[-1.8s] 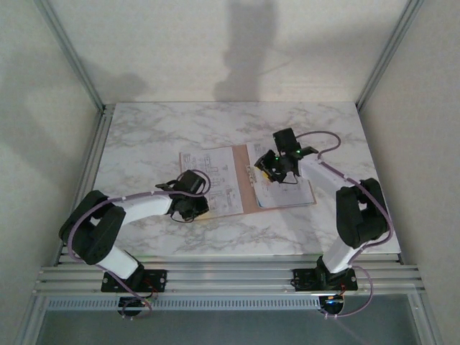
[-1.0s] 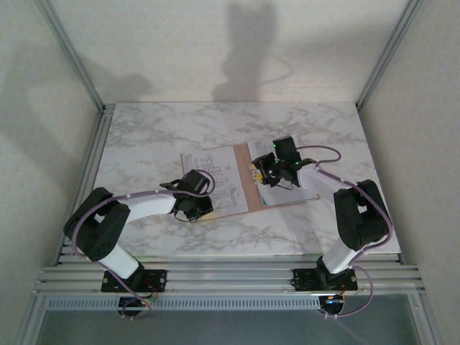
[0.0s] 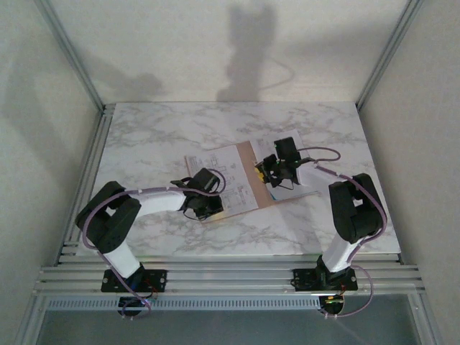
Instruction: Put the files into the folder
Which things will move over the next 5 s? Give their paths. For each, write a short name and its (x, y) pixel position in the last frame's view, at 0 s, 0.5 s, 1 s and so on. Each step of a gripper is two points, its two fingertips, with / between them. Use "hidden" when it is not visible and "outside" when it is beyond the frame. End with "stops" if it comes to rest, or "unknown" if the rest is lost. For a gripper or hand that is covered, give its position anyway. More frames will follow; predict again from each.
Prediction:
stack of printed files with blue edge: (285, 165) (288, 159) stops
white sheet with diagrams: (221, 183) (228, 185) stops
robot's left gripper: (218, 211)/(220, 210) (234, 212)/(235, 212) (235, 212)/(236, 212) (235, 212)/(236, 212) stops
robot's right gripper: (257, 170)/(259, 174) (265, 160)/(269, 168) (266, 161)/(269, 166) (267, 163)/(268, 166) (267, 165)/(268, 165) (269, 168)/(269, 168) (271, 173)/(271, 173) stops

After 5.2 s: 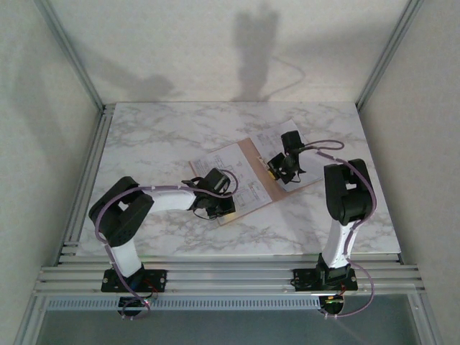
brown clip folder: (257, 170) (257, 170) (257, 170) (257, 170) (250, 175) (245, 178) stops
stack of printed files with blue edge: (290, 156) (290, 156) (289, 156) (289, 157) (285, 168) (280, 175) stops
white sheet with diagrams: (230, 183) (230, 183) (229, 183) (229, 183) (217, 179) (210, 180) stops
robot's left gripper: (232, 211)/(232, 211) (231, 211)/(232, 211) (231, 211)/(231, 211) (229, 211)/(230, 211) (210, 209)/(211, 208) (193, 207)/(202, 203) (176, 202)/(186, 195) (175, 203)/(185, 196) (177, 204)/(188, 197) (180, 204)/(191, 199) (183, 199)/(193, 194)
robot's right gripper: (272, 176)/(272, 176) (272, 177)/(272, 177) (273, 177)/(273, 177) (271, 164)/(274, 168) (269, 172)/(271, 174) (254, 193)/(255, 193) (248, 196)/(249, 196) (250, 202)/(250, 202) stops

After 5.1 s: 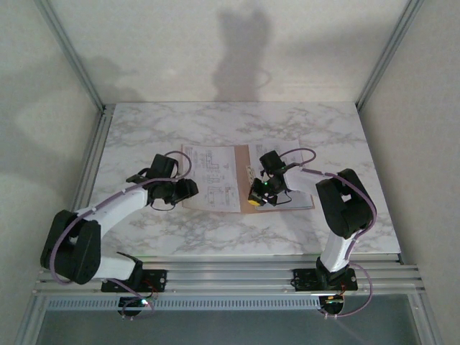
brown clip folder: (245, 178) (248, 174) (243, 170) (234, 166) (235, 162) (244, 161) (252, 165) (253, 169) stops
stack of printed files with blue edge: (280, 175) (279, 176) (269, 173) (258, 170) (256, 170) (256, 170) (256, 170) hidden hidden hidden hidden
white sheet with diagrams: (210, 178) (213, 170) (208, 163) (199, 157) (203, 151) (210, 147) hidden hidden hidden hidden hidden
robot's left gripper: (186, 196)/(195, 191) (197, 184)/(197, 184) (189, 174)/(189, 174) (182, 168)/(182, 168) (188, 161)/(195, 160) (233, 153)/(245, 152) (270, 168)/(281, 167) (270, 163)/(288, 161) (199, 131)/(225, 122) (129, 170)/(157, 161) (113, 189)/(140, 177)
robot's right gripper: (250, 202)/(250, 202) (250, 202)/(250, 202) (255, 173)/(262, 177) (281, 180)/(281, 180) (282, 189)/(282, 189) (284, 189)/(285, 190) (303, 169)/(307, 172) (308, 173)/(315, 179) (305, 152)/(330, 165) (306, 179)/(332, 184) (299, 170)/(323, 172)

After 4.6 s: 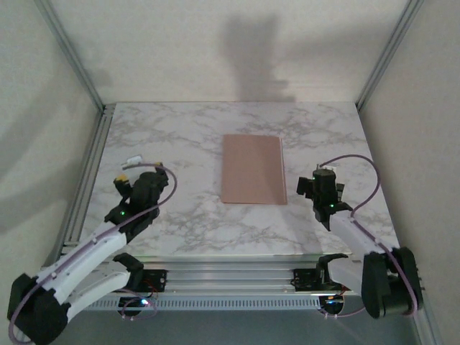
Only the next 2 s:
robot's left gripper: (125, 174)/(153, 164) (113, 189)/(139, 177) (116, 178)/(140, 168) (119, 172)/(143, 164) (117, 169)/(141, 161)
robot's right gripper: (306, 180)/(331, 185) (299, 171)/(323, 173) stops

